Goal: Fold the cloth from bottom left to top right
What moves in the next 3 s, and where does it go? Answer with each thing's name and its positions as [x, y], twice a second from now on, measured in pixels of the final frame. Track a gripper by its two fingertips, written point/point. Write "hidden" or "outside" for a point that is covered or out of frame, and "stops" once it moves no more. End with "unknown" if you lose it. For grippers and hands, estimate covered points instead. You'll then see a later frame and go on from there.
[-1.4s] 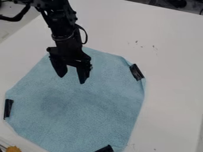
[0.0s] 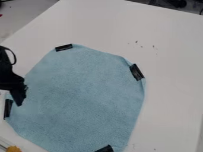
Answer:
light blue cloth: [79, 100] [79, 100] [77, 100] [77, 99] [86, 98] [89, 96] [92, 95]
black robot gripper: [0, 99]/[19, 106] [0, 110]/[16, 116] [4, 113]/[7, 114] [10, 102]/[13, 103] [42, 89]/[47, 91] [64, 82]/[76, 86] [87, 76]/[104, 82]

